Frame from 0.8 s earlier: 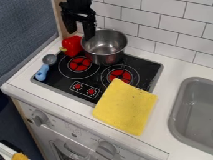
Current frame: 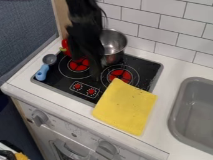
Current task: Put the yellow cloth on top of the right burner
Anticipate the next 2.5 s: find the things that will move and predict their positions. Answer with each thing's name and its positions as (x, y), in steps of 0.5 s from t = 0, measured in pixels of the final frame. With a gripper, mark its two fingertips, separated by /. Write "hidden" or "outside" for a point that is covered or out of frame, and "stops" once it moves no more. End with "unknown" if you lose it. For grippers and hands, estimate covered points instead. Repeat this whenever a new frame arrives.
yellow cloth: (125, 106) (125, 106) (131, 102) (145, 92) (160, 82) (158, 75)
black robot gripper: (75, 61)/(97, 80) (96, 89)/(118, 106) (115, 102)/(137, 117) (132, 92)/(154, 104) (149, 82)/(171, 92) (147, 74)/(168, 84)

